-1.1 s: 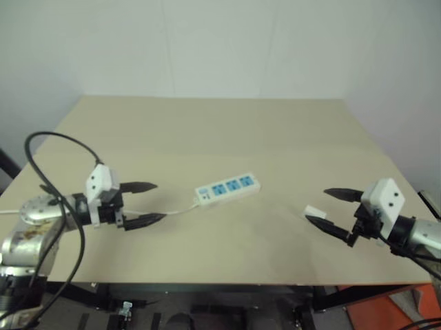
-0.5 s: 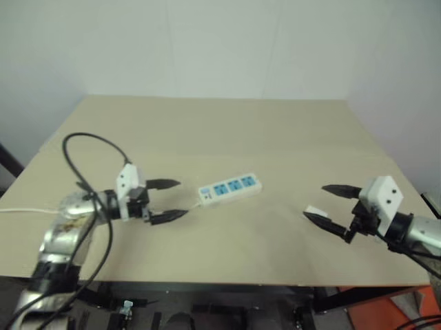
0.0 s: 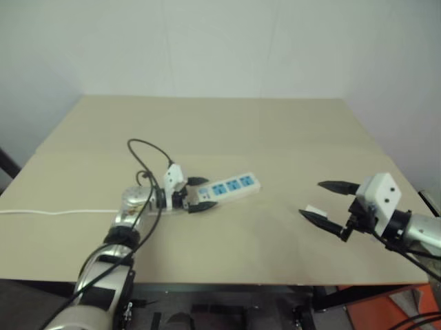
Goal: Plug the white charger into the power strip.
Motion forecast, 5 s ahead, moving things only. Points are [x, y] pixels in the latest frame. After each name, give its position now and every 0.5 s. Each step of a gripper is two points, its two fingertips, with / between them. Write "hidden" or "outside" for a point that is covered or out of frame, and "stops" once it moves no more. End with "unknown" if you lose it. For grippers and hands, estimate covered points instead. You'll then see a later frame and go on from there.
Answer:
white power strip with blue sockets: [228, 190] [231, 190] [235, 202] [238, 217] [240, 232] stops
white charger: [315, 214] [315, 214] [315, 214] [315, 214] [315, 214] [315, 214] [315, 214] [304, 202] [255, 163] [230, 197] [220, 210]
left gripper: [209, 180]/[218, 202] [212, 185]/[221, 207] [214, 195]/[221, 216] [215, 206]/[221, 230] [217, 217]/[220, 243] stops
right gripper: [317, 184]/[298, 210] [316, 184]/[297, 210] [316, 184]/[298, 209] [315, 185]/[300, 207] [314, 186]/[301, 206] [311, 196]/[301, 215] [309, 204]/[301, 219] [298, 196]/[292, 205] [246, 156]/[242, 164] [222, 189]/[218, 197] [213, 202]/[209, 212]

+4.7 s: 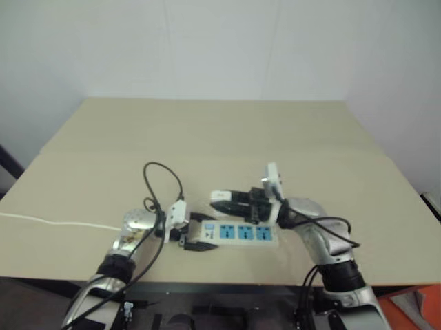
white power strip with blue sockets: [239, 233] [239, 234] [241, 236] [243, 238] [245, 240] [247, 241] [247, 242] [247, 242] [247, 243] [243, 242] [242, 242]
white charger: [221, 203] [220, 214] [223, 219] [226, 223] [229, 225] [233, 227] [235, 228] [236, 229] [236, 230] [232, 230] [231, 229]
left gripper: [217, 220]/[219, 246] [216, 220]/[218, 247] [217, 221]/[220, 248] [218, 222]/[221, 250] [221, 224]/[223, 251] [223, 225]/[225, 253] [224, 226]/[225, 253] [224, 226]/[225, 253] [225, 226]/[225, 254] [220, 227]/[221, 254] [216, 225]/[216, 253]
right gripper: [213, 195]/[209, 204] [212, 207]/[209, 217] [215, 210]/[212, 221] [218, 214]/[215, 225] [222, 216]/[219, 229] [225, 218]/[223, 230] [227, 219]/[224, 232] [228, 220]/[225, 233] [229, 221]/[226, 234] [229, 217]/[226, 239] [235, 216]/[231, 243]

